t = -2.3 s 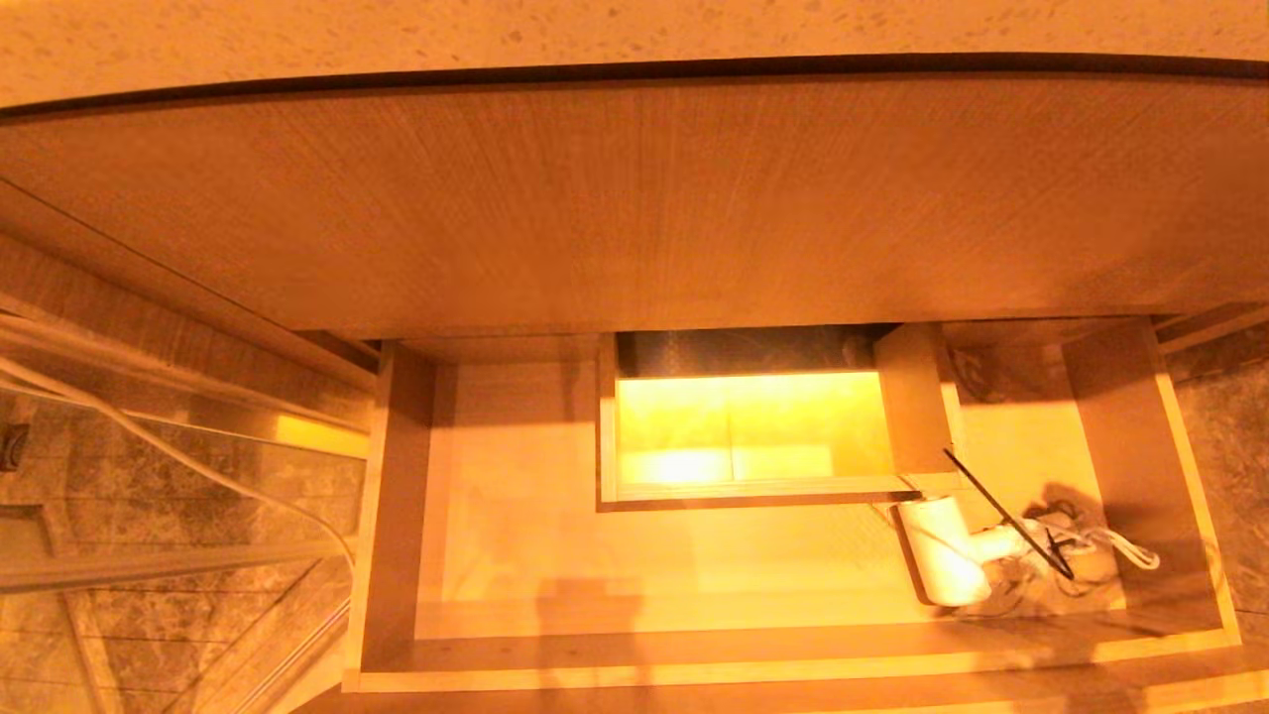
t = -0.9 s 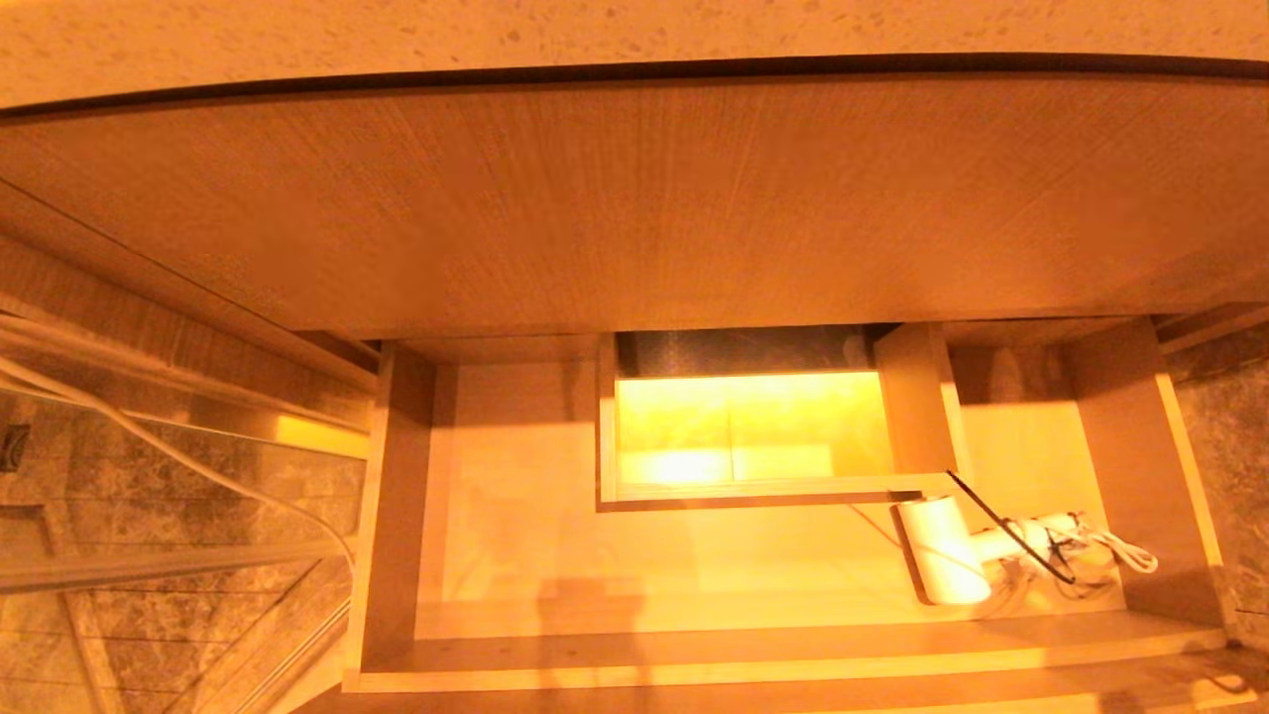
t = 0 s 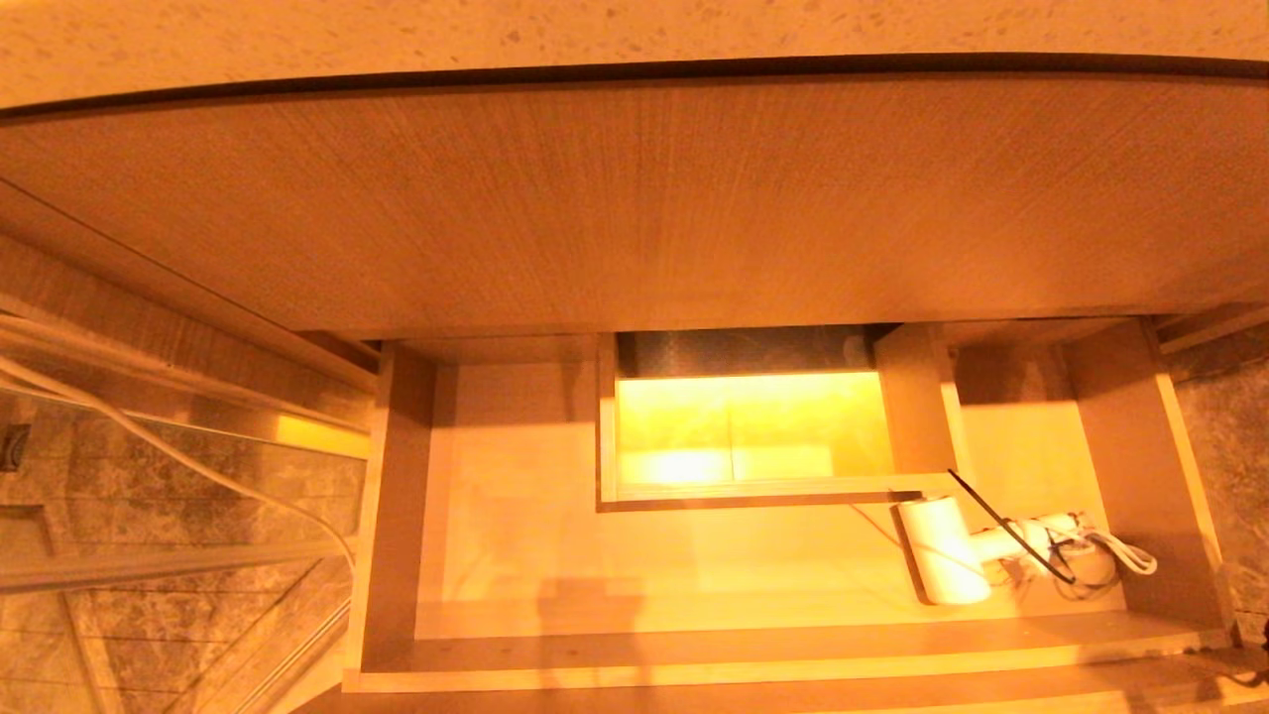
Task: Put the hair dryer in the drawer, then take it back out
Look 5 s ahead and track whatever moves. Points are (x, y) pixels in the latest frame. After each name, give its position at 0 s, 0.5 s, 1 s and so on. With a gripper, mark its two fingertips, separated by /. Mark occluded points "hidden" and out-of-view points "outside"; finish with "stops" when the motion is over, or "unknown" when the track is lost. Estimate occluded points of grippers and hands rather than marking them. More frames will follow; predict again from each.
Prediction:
white hair dryer: (986, 547) (986, 547) (986, 547) (983, 522) (969, 460) (954, 391) hidden hidden hidden hidden hidden
wooden drawer: (785, 516) (785, 516) (785, 516) (783, 494) (779, 437) (773, 371) (767, 309) (763, 274) stops
robot's right gripper: outside outside outside outside outside (1241, 474)/(1243, 473) (1254, 451)/(1257, 450) (1256, 434)/(1259, 432) (1241, 408)/(1244, 406) (1209, 393)/(1212, 391) (1219, 437)/(1221, 435)

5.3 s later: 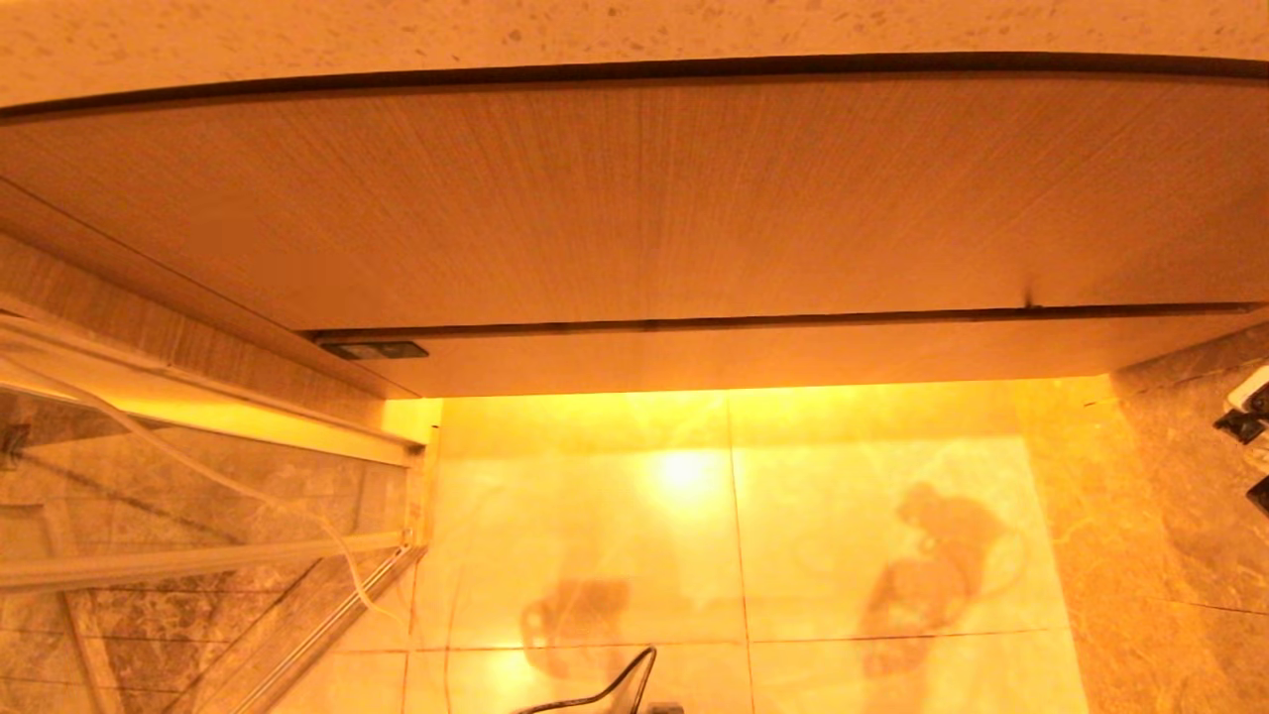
robot's right gripper: (1250, 451)/(1252, 449) (1248, 471)/(1250, 468) (1242, 417)/(1245, 413) (1101, 496)/(1112, 457) (984, 443)/(1004, 351) (929, 419)/(947, 323) (905, 405)/(922, 313) (891, 401)/(911, 311) (882, 390)/(905, 302) (877, 383)/(903, 297) (880, 408)/(901, 321)

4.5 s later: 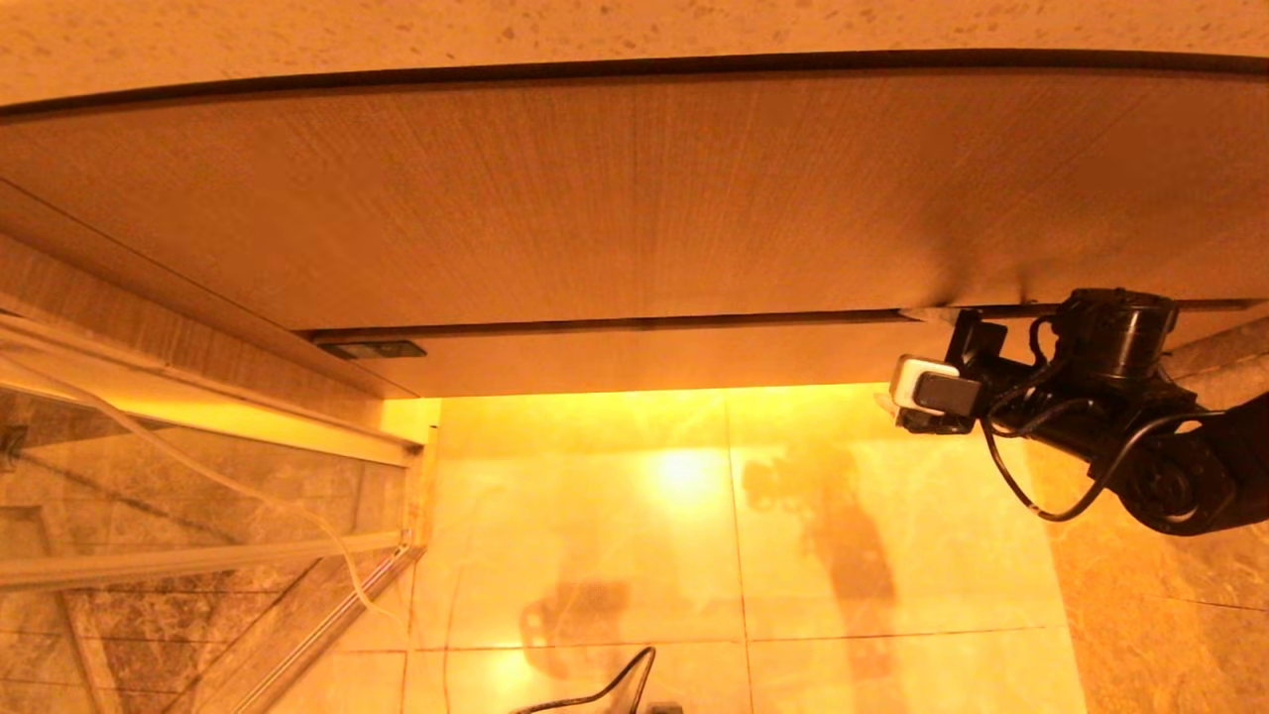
robot's right gripper: (877, 384)/(903, 297) (881, 409)/(902, 321) (897, 425)/(914, 336) (911, 434)/(928, 342) (907, 437)/(925, 339) (880, 429)/(900, 331) (861, 408)/(886, 313) (853, 405)/(878, 313) (842, 409)/(868, 320) (852, 436)/(871, 348) (869, 463)/(882, 374)

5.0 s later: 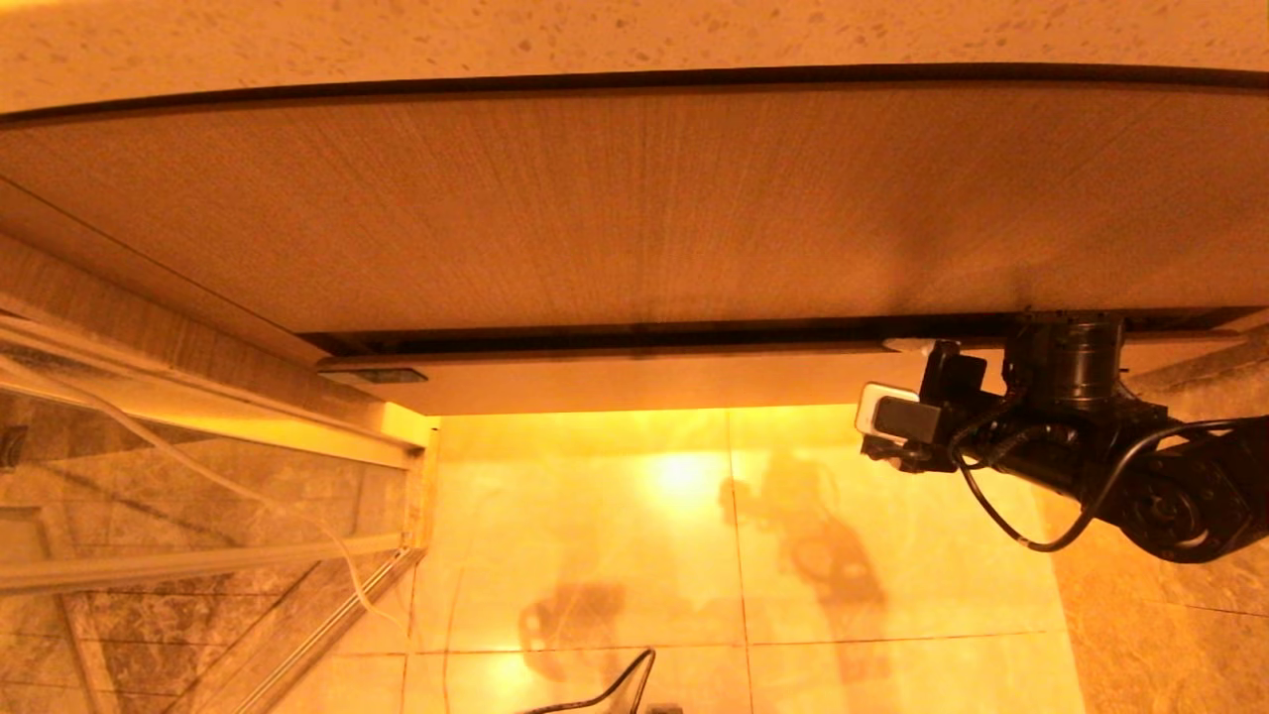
white hair dryer: hidden (943, 369) (948, 383) hidden (939, 346) (951, 398) (966, 458) (979, 513) (984, 541) stops
wooden drawer: (765, 290) (772, 358) (771, 350) (766, 298) (770, 335) (774, 381) (779, 437) (782, 485) (785, 510) stops
robot's right gripper: (869, 463)/(882, 374) (881, 488)/(889, 396) (908, 469)/(921, 375) (923, 459)/(936, 364) (933, 463)/(943, 365) (1008, 475)/(1010, 357) (1165, 458)/(1196, 305) outside outside (1202, 438)/(1250, 325) (1126, 443)/(1160, 346)

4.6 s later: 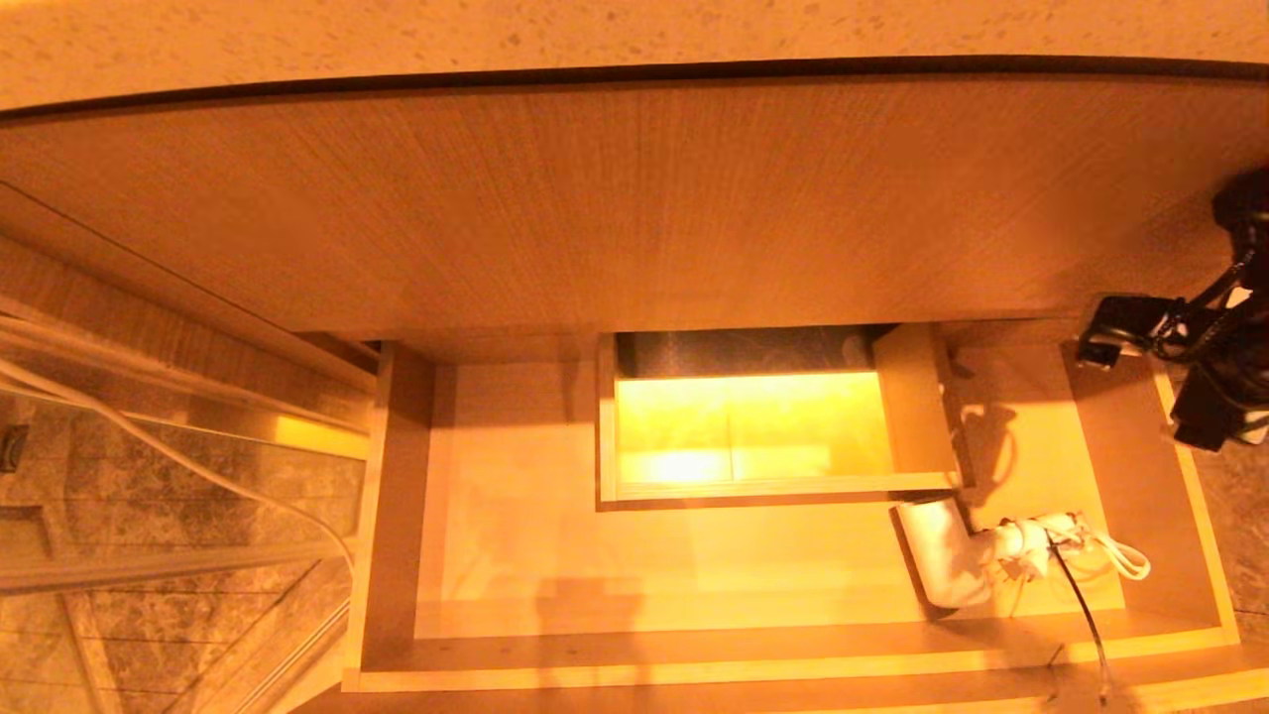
robot's right gripper: (1174, 433)/(1218, 325) (1123, 452)/(1153, 356) (1164, 507)/(1168, 405) (1228, 583)/(1230, 466) (1229, 706)/outside (1078, 588)/(1123, 503) (1080, 561)/(1112, 473) (1115, 550)/(1147, 462) (1141, 567)/(1166, 479) (1127, 589)/(1158, 507) (1117, 602)/(1151, 524)

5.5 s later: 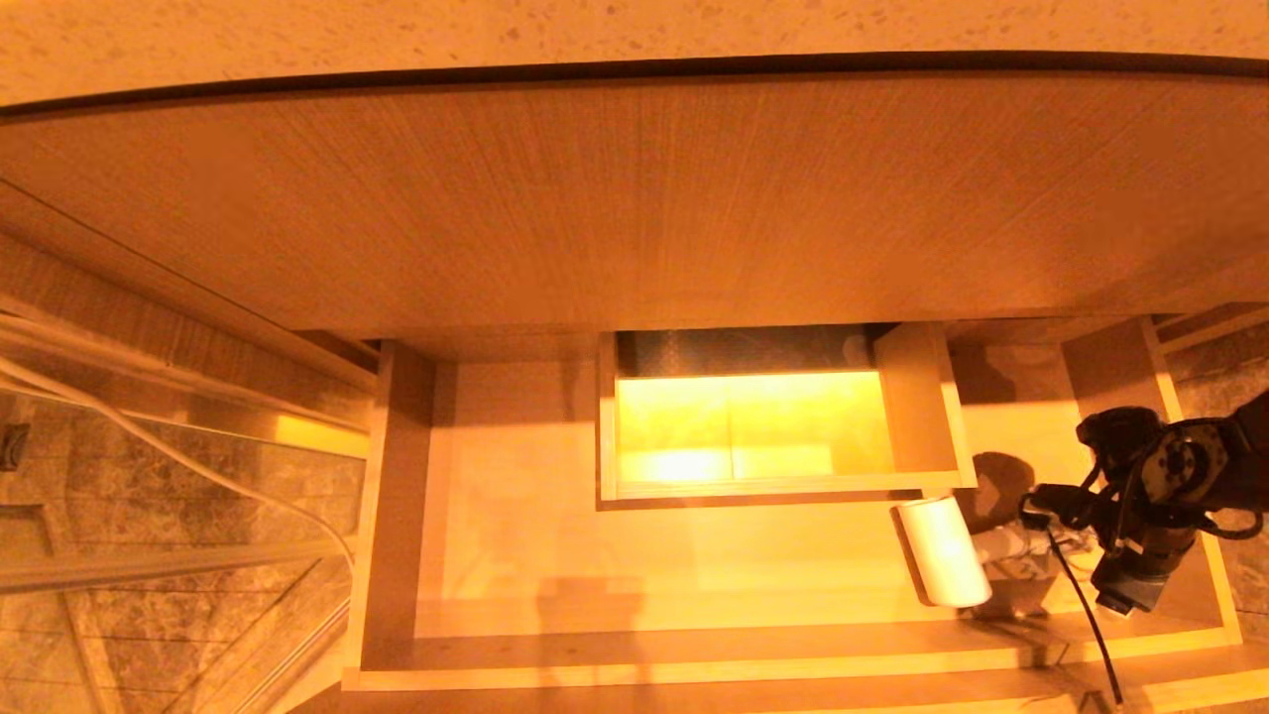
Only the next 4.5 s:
white hair dryer: (986, 547) (986, 547) (986, 547) (985, 547) (985, 544) (984, 540) (983, 537) (985, 536) (991, 535) (1006, 532)
robot's right gripper: (1113, 620)/(1149, 545) (1097, 617)/(1134, 545) (1085, 616)/(1120, 546) (1088, 605)/(1114, 553) (1101, 575)/(1103, 570) (1107, 552)/(1109, 547) (1118, 536)/(1120, 530) (1133, 527)/(1135, 521) (1153, 526)/(1155, 520) (1183, 526)/(1185, 519)

